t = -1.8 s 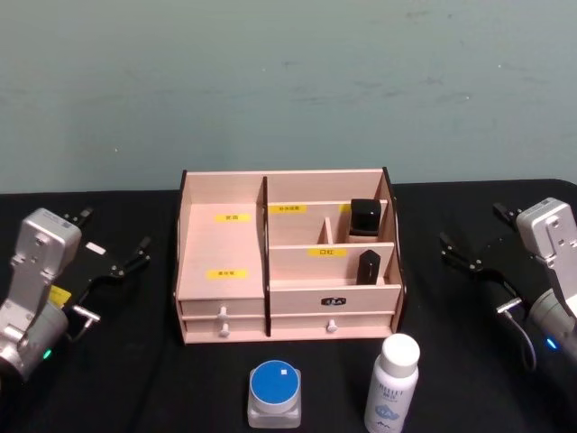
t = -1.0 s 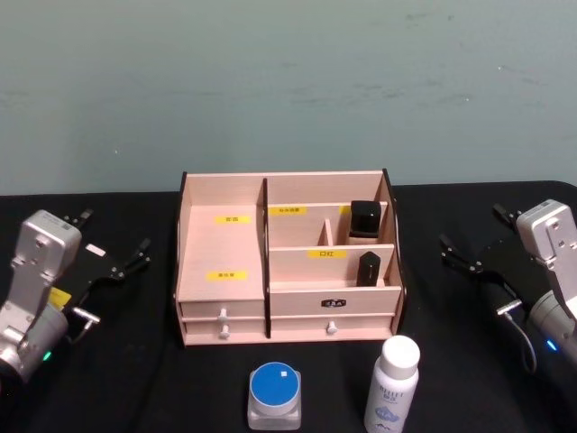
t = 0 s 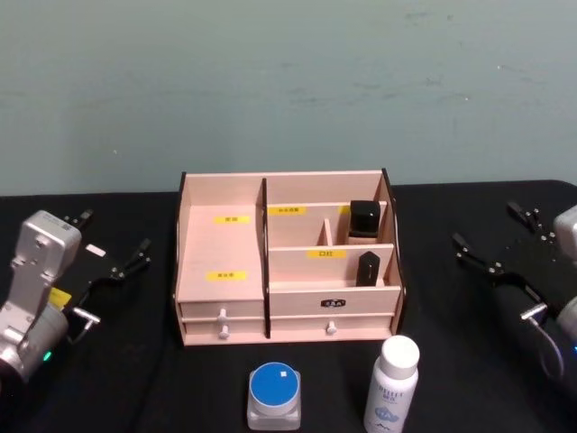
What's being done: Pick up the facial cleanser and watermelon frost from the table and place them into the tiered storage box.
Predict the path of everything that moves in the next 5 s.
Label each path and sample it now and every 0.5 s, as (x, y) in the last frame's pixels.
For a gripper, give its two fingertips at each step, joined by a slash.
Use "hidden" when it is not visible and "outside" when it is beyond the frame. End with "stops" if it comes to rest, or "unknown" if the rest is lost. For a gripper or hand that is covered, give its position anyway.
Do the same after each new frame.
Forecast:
white bottle with white cap: (392, 385) (392, 385) (392, 385) (392, 385) (392, 385) (392, 385) (392, 385) (392, 385) (391, 385) (390, 379) (389, 364)
robot's right gripper: (461, 232)/(514, 201) (419, 229)/(470, 185) (383, 282)/(426, 235) (379, 340)/(420, 290) (395, 365)/(438, 315) (393, 382)/(434, 333) (387, 398)/(427, 353) (371, 395)/(408, 350) (358, 388)/(395, 344) (361, 384)/(392, 347) (365, 378)/(387, 352)

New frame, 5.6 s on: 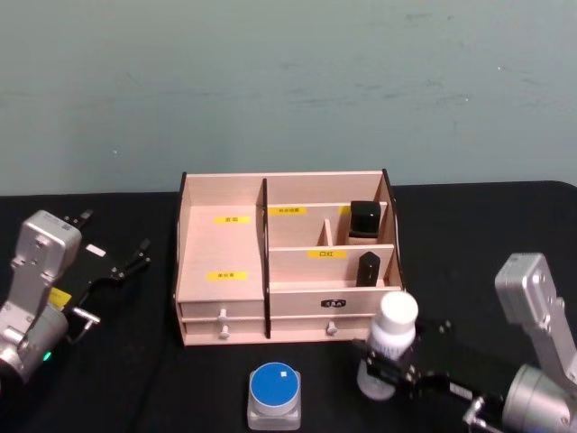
white bottle with white cap: (388, 345) (367, 270) (343, 212) (323, 193) (314, 191) (309, 191) (305, 191) (303, 197) (302, 206) (302, 215) (302, 216)
robot's right gripper: (361, 338)/(384, 312) (350, 248)/(376, 221) (316, 206)/(341, 181) (297, 189)/(321, 166) (290, 189)/(313, 166) (285, 189)/(308, 166) (280, 184)/(302, 161) (279, 190)/(301, 169) (278, 196)/(300, 175) (273, 202)/(308, 169) (278, 176)/(316, 138)

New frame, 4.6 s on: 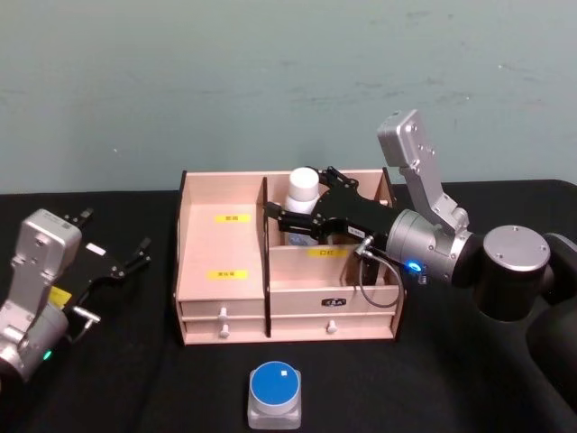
robot's right gripper: (273, 203)/(309, 168) (279, 169)/(319, 127) (283, 215)/(320, 164) (293, 324)/(319, 268) (277, 371)/(294, 312) (262, 396)/(276, 335) (271, 395)/(286, 338) (267, 404)/(281, 347) (263, 408)/(276, 351) (262, 409)/(276, 352) (263, 401)/(273, 359)

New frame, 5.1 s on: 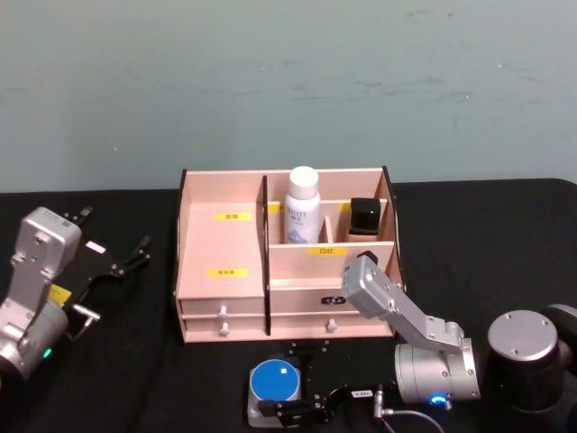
clear square jar with blue lid: (274, 395) (268, 378) (262, 360) (256, 343) (235, 293) (221, 258) (217, 253) stops
robot's right gripper: (263, 401)/(273, 359) (263, 401)/(274, 359) (262, 393)/(272, 349) (246, 348)/(258, 305) (219, 287)/(239, 247) (204, 258)/(230, 223) (202, 252)/(230, 219) (199, 259)/(227, 226) (200, 261)/(228, 229) (206, 249)/(246, 207) (210, 229)/(252, 185)

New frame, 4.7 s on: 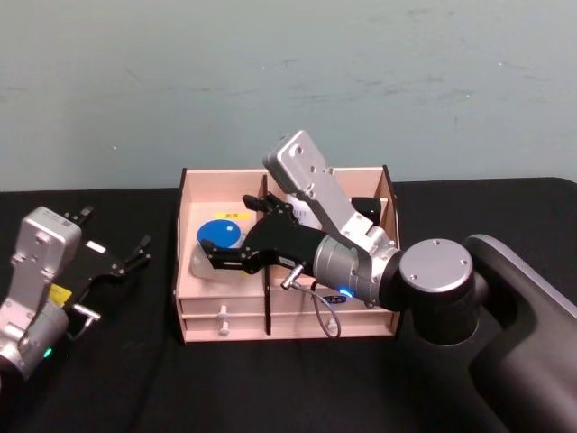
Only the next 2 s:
robot's right gripper: (208, 242)/(248, 199) (220, 221)/(263, 175) (318, 195)/(370, 156) (425, 211)/(484, 185) (447, 226)/(507, 204)

